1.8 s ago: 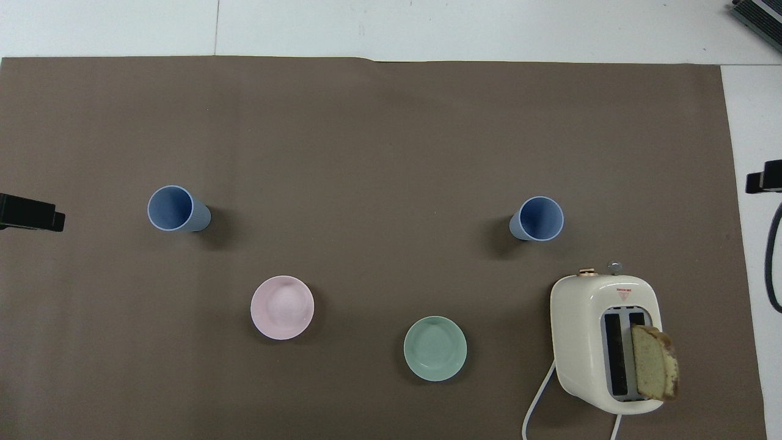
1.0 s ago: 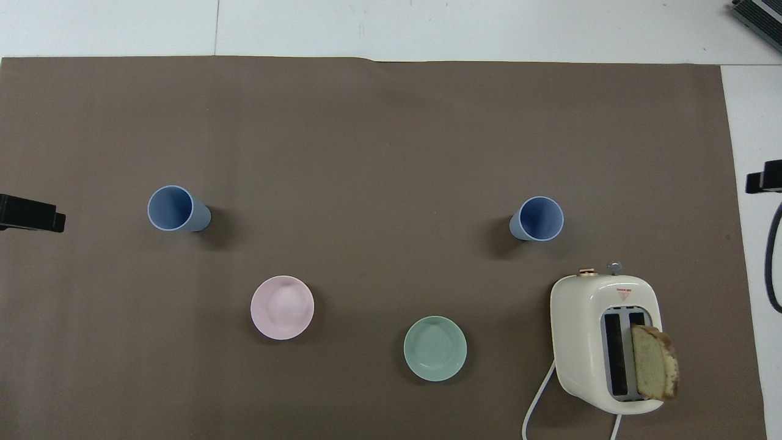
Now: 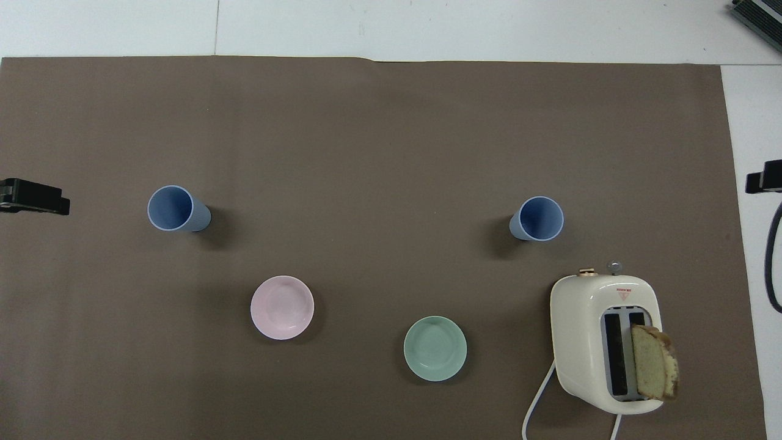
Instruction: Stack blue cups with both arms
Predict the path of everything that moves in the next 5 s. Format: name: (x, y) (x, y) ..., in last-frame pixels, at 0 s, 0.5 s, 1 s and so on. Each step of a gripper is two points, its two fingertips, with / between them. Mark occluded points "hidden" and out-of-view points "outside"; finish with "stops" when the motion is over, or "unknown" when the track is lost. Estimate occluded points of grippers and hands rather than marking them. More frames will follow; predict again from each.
blue cup: (178, 209) (178, 209) (178, 209) (178, 209) (174, 208) (174, 198) (232, 193) (313, 199) (355, 210) stops
robot's left gripper: (56, 206)/outside (90, 190)/(31, 196) (136, 193)/(86, 203) (158, 206)/(111, 217) (147, 211)/(133, 214) (140, 206)/(137, 207) (202, 190)/(200, 191) (299, 208)/(297, 209) (335, 217)/(333, 218) stops

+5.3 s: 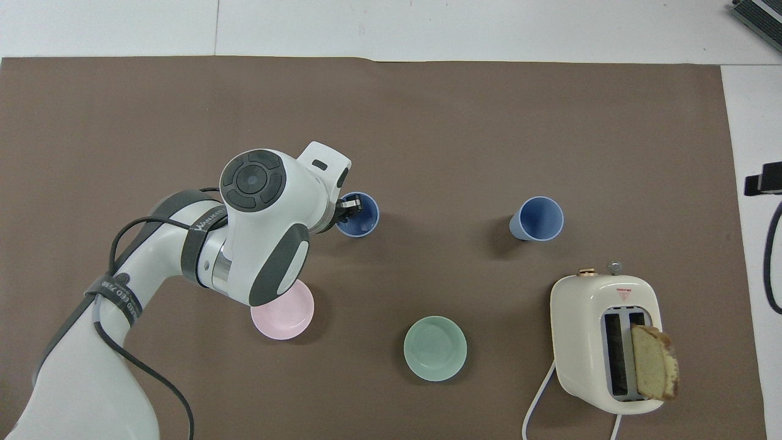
blue cup: (536, 219) (536, 219) (536, 219) (536, 219) (536, 219) (536, 219) (536, 219) (537, 218) (539, 215) (543, 187) (492, 177)
robot's left gripper: (340, 216)/(327, 220) (311, 186)/(264, 199) (223, 189)/(169, 195) (153, 210)/(91, 209) (106, 224)/(35, 221) (95, 226)/(21, 223) (74, 231)/outside stops
robot's right gripper: outside/(751, 186) (774, 191)/(706, 183) (695, 192)/(636, 189) (639, 194)/(588, 193) (602, 202)/(554, 202) (588, 210)/(542, 213) (584, 215)/(540, 219) (564, 217)/(549, 219) (558, 216)/(556, 217) (568, 187)/(565, 187) (520, 177)/(517, 176)

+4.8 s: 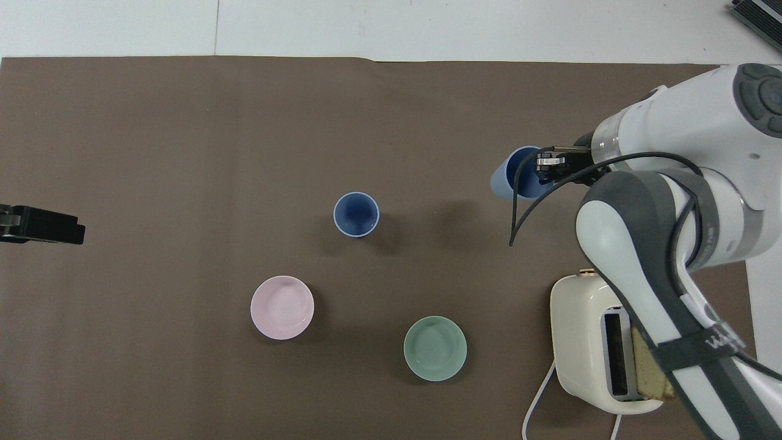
blue cup: (522, 174) (452, 182) (404, 198) (375, 195) (358, 201) (357, 203) (358, 206) (359, 209) (348, 213) (356, 213) (356, 213)
robot's right gripper: (545, 179)/(543, 179) (476, 188)/(473, 187) (427, 203)/(425, 203) (398, 196)/(396, 196) (383, 202)/(380, 202) (376, 211)/(373, 211) (385, 208)/(383, 208) (386, 212)/(383, 212) (394, 212)/(376, 212) (414, 208)/(365, 209) (501, 179)/(452, 181)

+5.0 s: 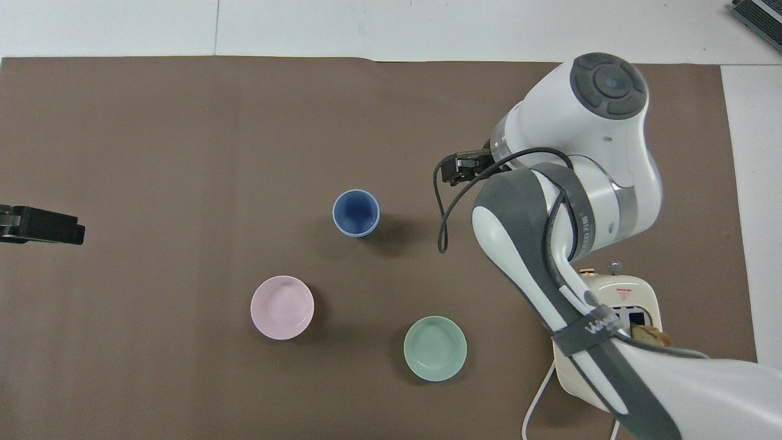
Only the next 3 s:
robot's right gripper: (501, 179)/(452, 181) (564, 163)/(513, 163) (642, 154)/(589, 154) (709, 168)/(650, 165) (757, 175)/(690, 171) stops

